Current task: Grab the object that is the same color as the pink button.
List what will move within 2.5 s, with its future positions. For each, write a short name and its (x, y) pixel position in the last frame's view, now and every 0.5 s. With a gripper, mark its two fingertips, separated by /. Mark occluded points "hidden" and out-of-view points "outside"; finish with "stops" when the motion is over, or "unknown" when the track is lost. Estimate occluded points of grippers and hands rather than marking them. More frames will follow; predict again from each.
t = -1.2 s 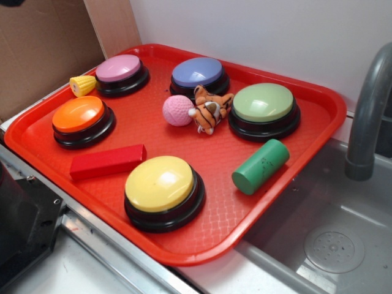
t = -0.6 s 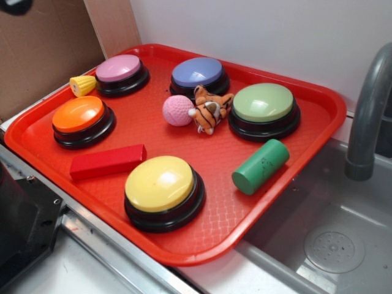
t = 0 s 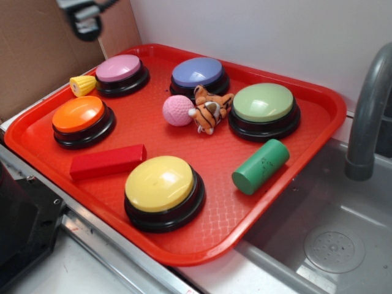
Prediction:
robot's right gripper: (79, 12)/(94, 34) (136, 44)/(152, 71) (159, 71)/(174, 101) (170, 96)/(182, 126) (175, 104)/(185, 130) (176, 106)/(185, 124)

